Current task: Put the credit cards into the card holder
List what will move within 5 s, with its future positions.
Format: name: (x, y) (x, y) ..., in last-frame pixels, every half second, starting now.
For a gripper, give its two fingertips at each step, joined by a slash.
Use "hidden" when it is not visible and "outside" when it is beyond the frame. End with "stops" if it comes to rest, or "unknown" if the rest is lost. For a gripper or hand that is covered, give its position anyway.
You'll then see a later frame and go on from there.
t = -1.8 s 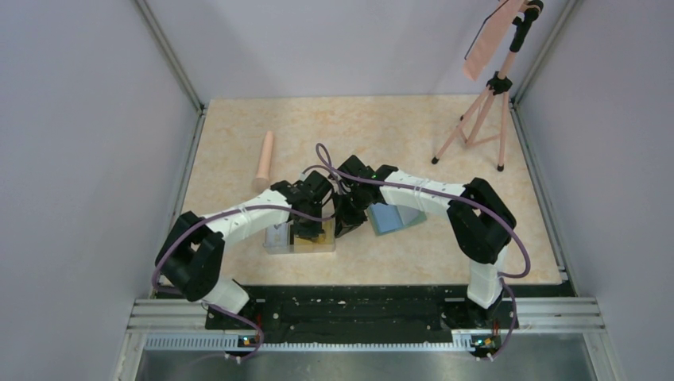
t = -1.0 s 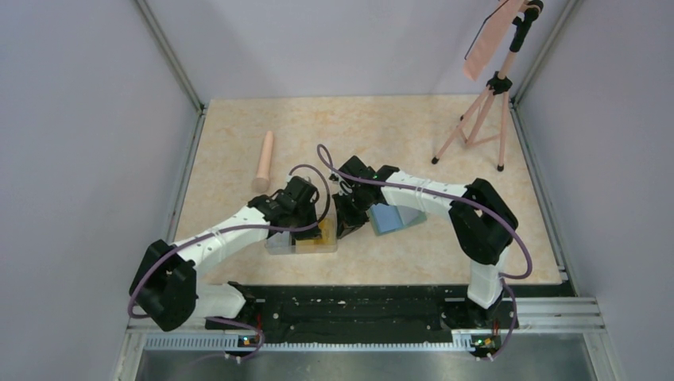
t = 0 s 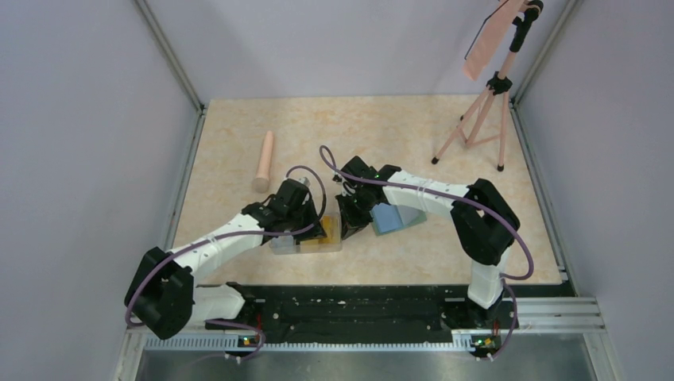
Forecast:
gold credit card: (319, 232) (317, 232) (320, 225) (336, 218) (350, 213) (354, 212) (393, 206) (415, 206) (424, 211) (429, 216) (426, 221)
green card holder with blue sleeves: (397, 216) (397, 216) (397, 216) (397, 216) (397, 216) (397, 216) (397, 216) (399, 217) (401, 220) (404, 228) (405, 239)
robot's left gripper: (324, 235)/(326, 234) (333, 231)/(335, 230) (327, 230)/(327, 230) (329, 217)/(329, 217) (346, 217)/(346, 217) (346, 216)/(347, 216) (353, 216)/(359, 213) (378, 193)/(388, 192) (381, 195)/(391, 194) (395, 214)/(403, 214) (384, 223)/(394, 223)
robot's right gripper: (342, 238)/(342, 238) (340, 237)/(340, 237) (334, 230)/(343, 229) (353, 203)/(368, 203) (357, 209)/(360, 209) (357, 209)/(357, 209) (391, 201)/(392, 202) (427, 209)/(427, 209) (432, 213)/(433, 213) (433, 213)/(433, 213) (430, 220)/(430, 220)

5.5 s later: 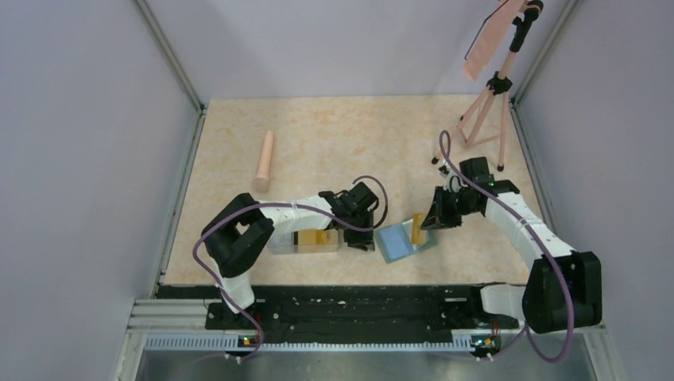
gold credit card: (419, 228) (411, 237) (403, 238) (410, 223) (415, 228) (408, 236) (403, 241) (401, 242) stops
robot's left gripper: (367, 249)/(374, 248) (376, 246)/(382, 246) (373, 236)/(379, 235) (382, 226)/(387, 225) (370, 233)/(376, 232) (373, 236)/(378, 235) (369, 239)/(373, 238) (368, 243)/(371, 242) stops
robot's right gripper: (422, 227)/(423, 227) (415, 237)/(415, 237) (403, 240)/(404, 240) (414, 219)/(414, 219) (419, 226)/(419, 226) (411, 238)/(412, 238) (405, 240)/(405, 240) (406, 240)/(406, 240) (402, 240)/(402, 240) stops

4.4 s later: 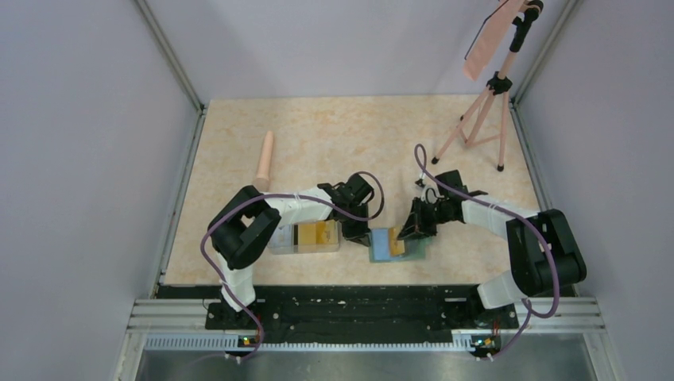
gold credit card: (397, 241) (396, 242) (393, 245) (396, 248) (398, 249) (398, 249) (398, 249) (398, 249) (398, 249) (389, 251) (383, 251)
robot's right gripper: (398, 238)/(398, 238) (398, 239)/(398, 239) (395, 243)/(396, 243) (396, 244)/(404, 247) (397, 245)/(408, 248) (388, 248)/(395, 250) (399, 245)/(410, 247) (392, 247)/(400, 248) (401, 246)/(409, 247) (393, 250)/(398, 251) (384, 248)/(391, 250)

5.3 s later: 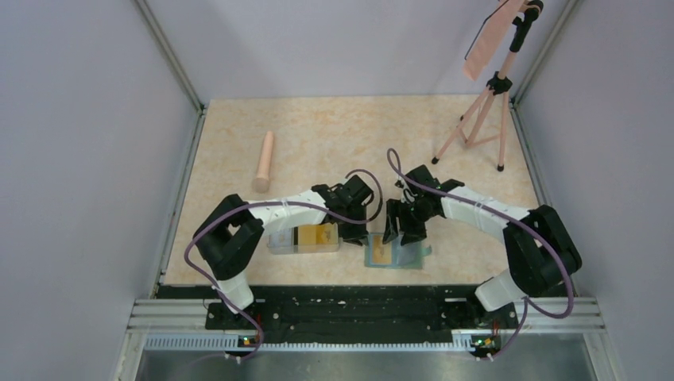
gold credit card: (382, 249) (383, 249) (384, 249) (385, 249) (389, 248) (385, 249) hidden hidden hidden (420, 256) hidden
robot's left gripper: (362, 244)/(367, 243) (373, 246)/(377, 246) (370, 249)/(374, 249) (376, 247)/(379, 247) (384, 245)/(387, 245) (374, 245)/(374, 245) (391, 247)/(396, 246) (402, 248)/(408, 248) (408, 250)/(415, 249) (414, 255)/(423, 254) (403, 247)/(412, 247)
robot's right gripper: (384, 242)/(400, 243) (395, 253)/(396, 253) (395, 255)/(396, 255) (396, 255)/(396, 255) (395, 255)/(396, 255) (394, 244)/(396, 244) (406, 227)/(408, 227) (410, 228)/(413, 229) stops

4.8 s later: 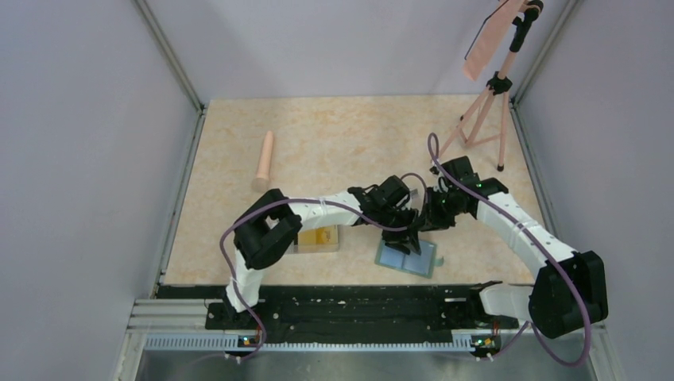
gold credit card: (315, 235) (315, 235) (315, 235) (315, 235) (316, 235) (318, 233) (321, 232) (321, 231) (320, 231) (342, 215) (373, 214)
robot's left gripper: (410, 253)/(420, 253) (367, 230)/(376, 228) (315, 234)/(324, 230) (310, 239)/(318, 236) (318, 236)/(318, 236) (321, 234)/(321, 234) (324, 232)/(327, 231) (335, 227)/(337, 226) (334, 228)/(334, 228) (340, 211)/(340, 211) (370, 213)/(370, 213)
robot's right gripper: (417, 228)/(421, 229) (398, 235)/(402, 236) (351, 225)/(360, 226) (338, 232)/(344, 233) (340, 236)/(344, 237) (340, 236)/(344, 237) (342, 237)/(345, 238) (343, 238)/(347, 239) (343, 236)/(348, 236) (355, 203)/(369, 205) (380, 214)/(386, 219)

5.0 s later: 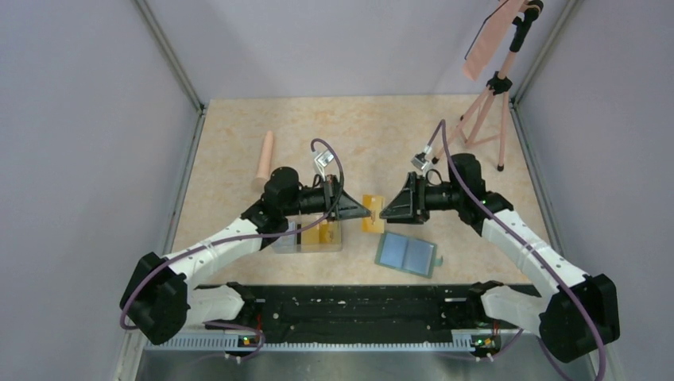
gold credit card: (373, 214) (377, 216) (382, 224) (411, 246) (417, 251) (411, 251) (407, 253) (400, 249) (393, 247) (394, 248) (400, 247)
robot's left gripper: (370, 212)/(370, 212) (374, 215)/(374, 215) (370, 218)/(374, 216) (374, 245)/(384, 242) (372, 253)/(382, 251) (369, 255)/(378, 253) (372, 255)/(375, 254) (371, 256)/(371, 256) (363, 258)/(364, 258) stops
robot's right gripper: (380, 214)/(386, 218) (380, 214)/(381, 215) (384, 220)/(384, 220) (417, 246)/(417, 246) (418, 249)/(419, 249) (415, 249)/(415, 249) (410, 251)/(410, 251) (401, 247)/(401, 247) (394, 245)/(395, 245) (390, 249)/(393, 250) (381, 248)/(396, 251)

